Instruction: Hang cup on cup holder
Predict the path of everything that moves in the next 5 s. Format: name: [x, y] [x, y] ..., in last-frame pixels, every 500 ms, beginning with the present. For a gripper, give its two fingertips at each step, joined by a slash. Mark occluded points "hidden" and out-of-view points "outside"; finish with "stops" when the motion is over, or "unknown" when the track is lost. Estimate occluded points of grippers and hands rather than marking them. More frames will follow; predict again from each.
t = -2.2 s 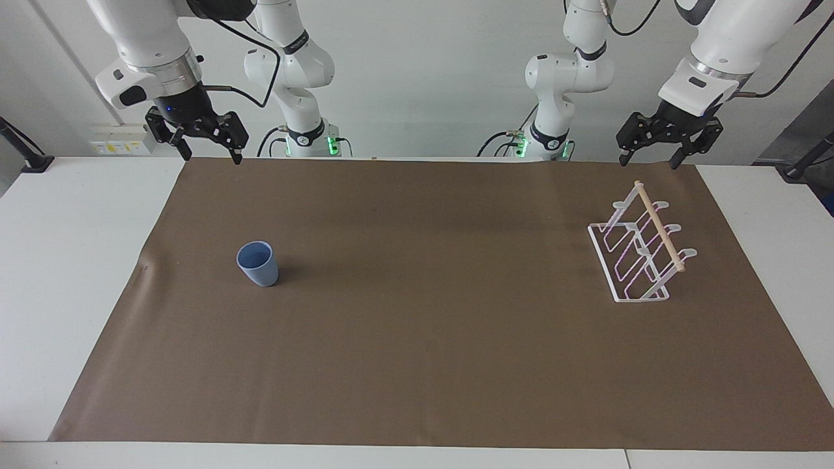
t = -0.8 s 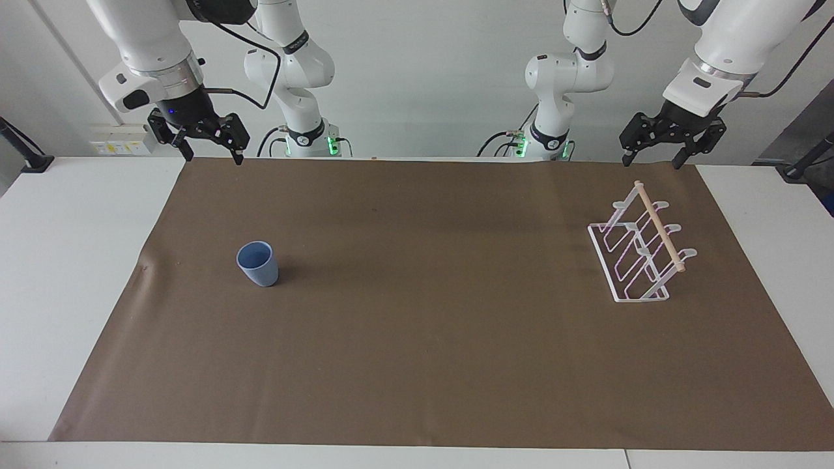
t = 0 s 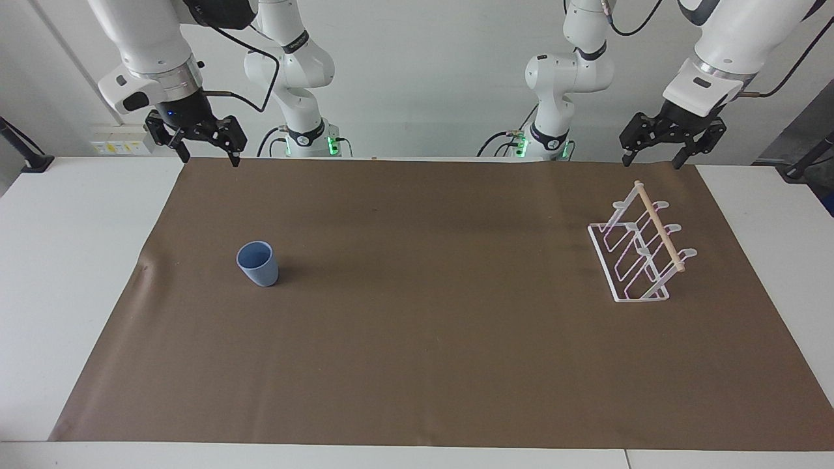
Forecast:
blue cup: [258, 263] [258, 263] [258, 263] [258, 263] [258, 263] [258, 263] [258, 263] [260, 265] [267, 257] [298, 241] [341, 222]
robot's right gripper: [188, 159]/[234, 163] [191, 164]/[237, 167] [186, 199]/[231, 200] [201, 237]/[243, 236] [215, 267]/[253, 264] [231, 271]/[255, 268] [234, 269]/[252, 267] [242, 269]/[244, 268] [241, 259]/[243, 258] [281, 242]/[283, 242] [319, 227]/[321, 227]

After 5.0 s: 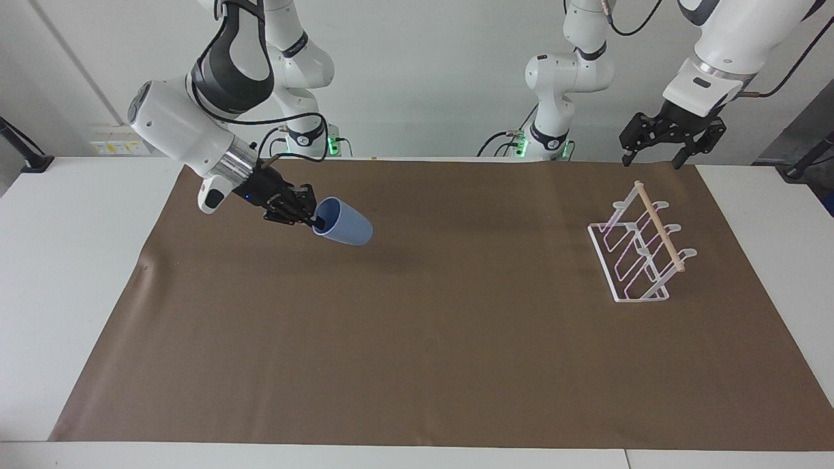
blue cup: [343, 221] [389, 211] [424, 195] [444, 181] [452, 174] [450, 177] [449, 178] [446, 180] [451, 186] [476, 205] [524, 222]
robot's left gripper: [628, 163]/[675, 165] [610, 165]/[654, 162] [570, 169]/[590, 153] [531, 172]/[522, 144] [488, 195]/[476, 162] [475, 196]/[464, 164] [469, 200]/[458, 171] [466, 199]/[457, 174] [472, 204]/[462, 179] [495, 219]/[486, 196] [546, 235]/[543, 215]
robot's right gripper: [321, 227]/[323, 227] [372, 218]/[373, 217] [404, 207]/[404, 206] [428, 189]/[429, 188] [431, 186]/[431, 185] [429, 187]/[429, 187] [428, 189]/[428, 188] [427, 190]/[427, 189] [426, 192]/[428, 180] [374, 215]/[388, 200] [319, 224]/[349, 215]

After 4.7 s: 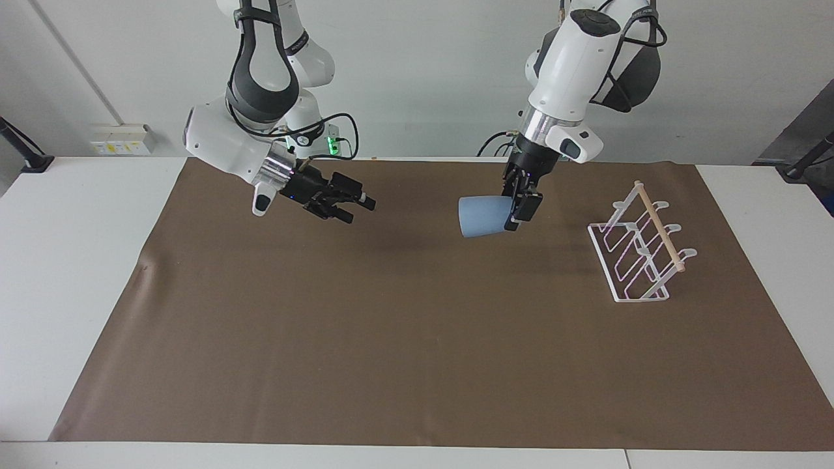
blue cup: [489, 215] [551, 227] [610, 234] [644, 238] [650, 242] [648, 250] [634, 261] stops
robot's left gripper: [511, 229]/[505, 207] [571, 236]/[570, 216] [633, 239]/[632, 219] [669, 244]/[667, 223] [669, 248]/[670, 226] [670, 254]/[670, 233] [671, 255]/[672, 228] [655, 256]/[667, 227] [621, 250]/[650, 227] [616, 234]/[658, 220] [630, 189]/[680, 186]
robot's right gripper: [353, 219]/[373, 207] [289, 228]/[326, 221] [229, 215]/[272, 212] [199, 179]/[244, 180] [196, 178]/[241, 179] [189, 177]/[233, 179] stops

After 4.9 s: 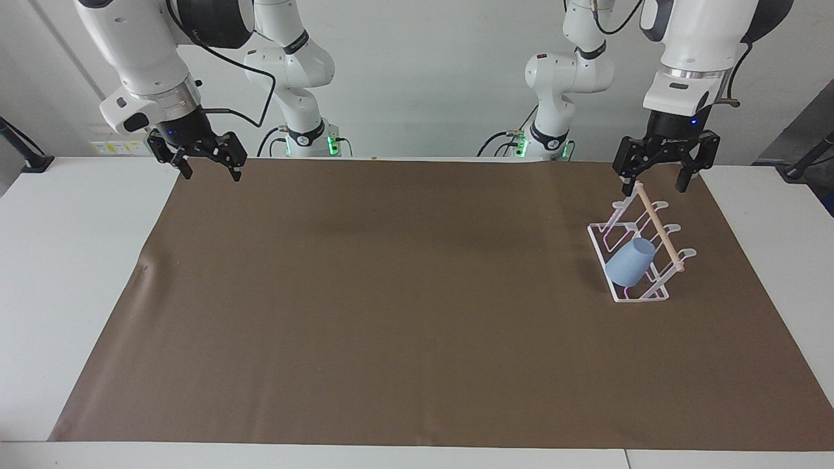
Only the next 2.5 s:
robot's left gripper: [629, 194]/[679, 189] [627, 167]/[678, 171] [623, 159]/[673, 166] [626, 159]/[676, 166] [638, 159]/[688, 165] [640, 159]/[690, 164]

